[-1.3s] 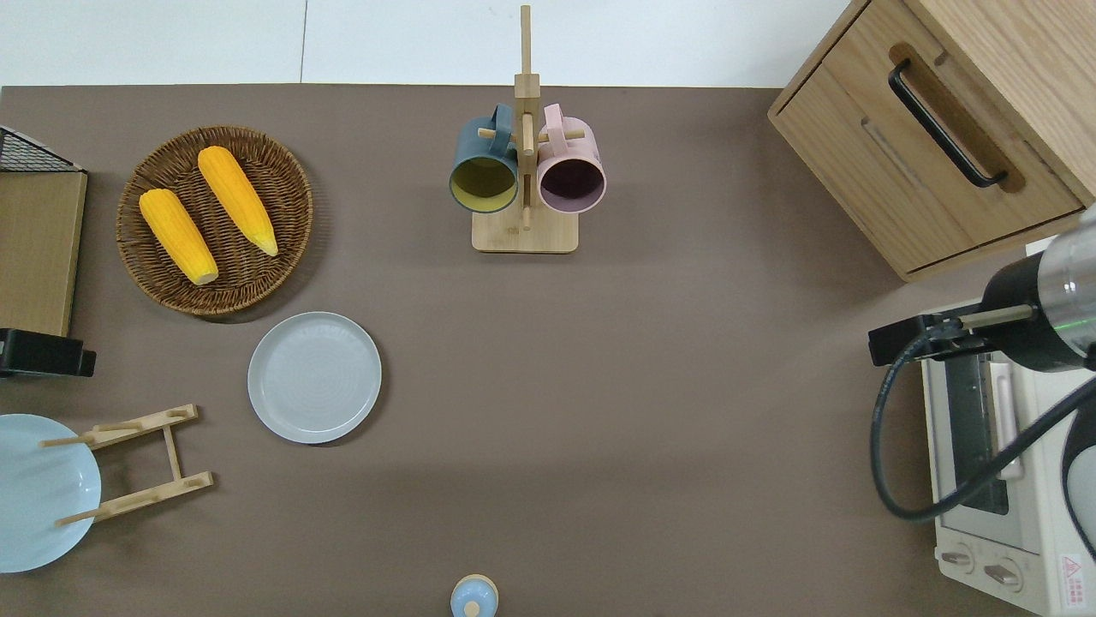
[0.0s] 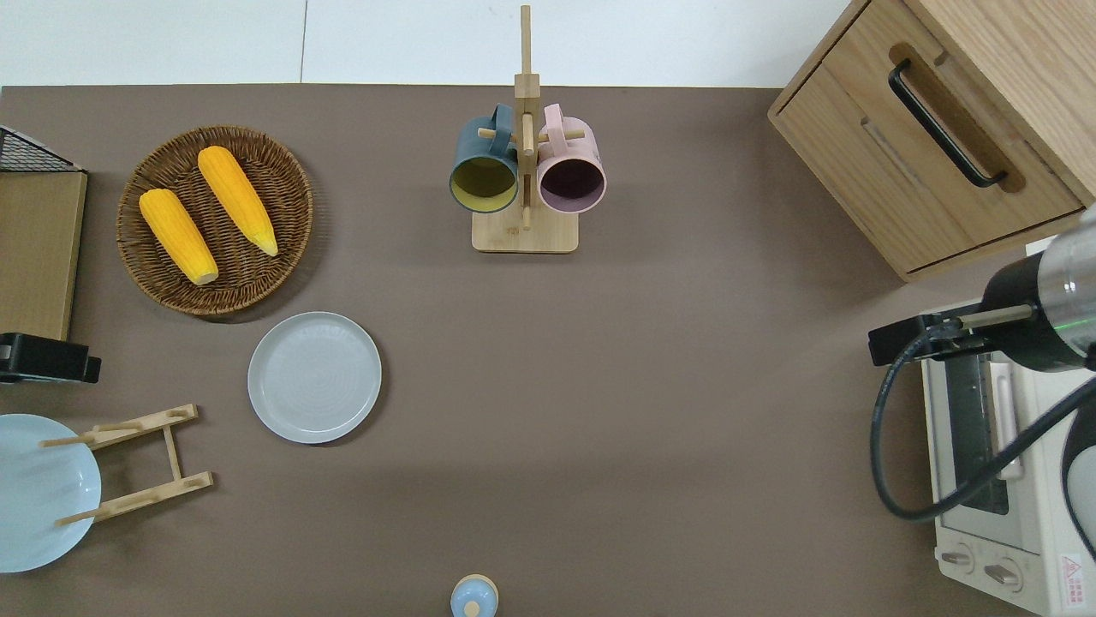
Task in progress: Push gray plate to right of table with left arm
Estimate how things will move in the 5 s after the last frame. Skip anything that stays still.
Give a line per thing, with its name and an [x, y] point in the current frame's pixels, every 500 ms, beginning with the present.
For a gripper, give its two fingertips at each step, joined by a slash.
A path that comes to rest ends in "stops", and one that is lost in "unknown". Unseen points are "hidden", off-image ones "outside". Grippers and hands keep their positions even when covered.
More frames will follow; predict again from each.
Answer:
gray plate: [315, 377] [315, 377] [315, 377] [315, 377] [315, 377] [315, 377] [315, 381] [319, 386] [363, 390] [426, 390] [494, 387]
robot's left gripper: [95, 371]/outside [162, 343]/[75, 341] [220, 346]/[147, 345] [260, 370]/[194, 370] [274, 386]/[212, 386] [282, 393]/[224, 393] [263, 391]/[251, 391] [260, 389]/[257, 389] [305, 390]/[302, 390] [363, 392]/[360, 393] [432, 391]/[430, 392]

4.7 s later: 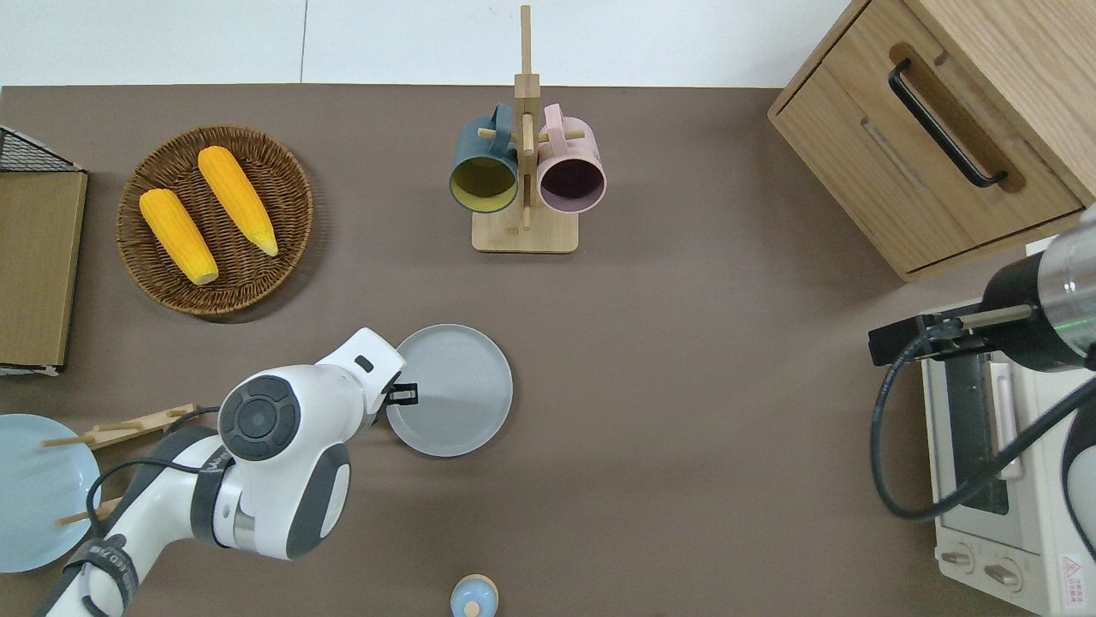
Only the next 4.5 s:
gray plate: [447, 389] [517, 386] [585, 386] [650, 390] [688, 394] stops
robot's left gripper: [386, 392]/[384, 393] [456, 390]/[453, 391] [523, 393]/[521, 393] [591, 401]/[589, 401] [629, 407]/[626, 407] [646, 403]/[607, 411] [634, 394]/[575, 404] [549, 366]/[482, 372] [432, 369]/[357, 369] [316, 366]/[235, 369]

